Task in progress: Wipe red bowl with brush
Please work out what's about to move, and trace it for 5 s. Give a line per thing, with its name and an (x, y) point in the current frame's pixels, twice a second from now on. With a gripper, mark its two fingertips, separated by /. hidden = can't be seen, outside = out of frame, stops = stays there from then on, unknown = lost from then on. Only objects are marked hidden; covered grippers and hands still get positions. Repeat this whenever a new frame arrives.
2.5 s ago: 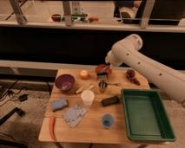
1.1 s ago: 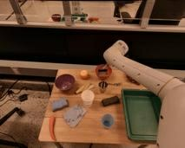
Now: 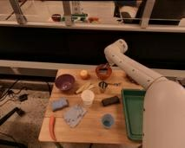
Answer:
black-handled brush: (108, 66) (106, 65) (107, 64) (111, 64) (112, 64) (112, 63) (107, 64) (108, 64) (109, 64) (108, 63) (107, 63)

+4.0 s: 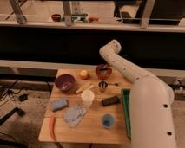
robot's right gripper: (109, 61)/(108, 60) (110, 62)/(109, 61) (110, 59)/(109, 58) (105, 60)/(104, 59) (106, 61)/(105, 60) (110, 63)/(109, 61) (110, 60)/(109, 58) (111, 59)/(110, 58) (107, 60)/(106, 59) stops

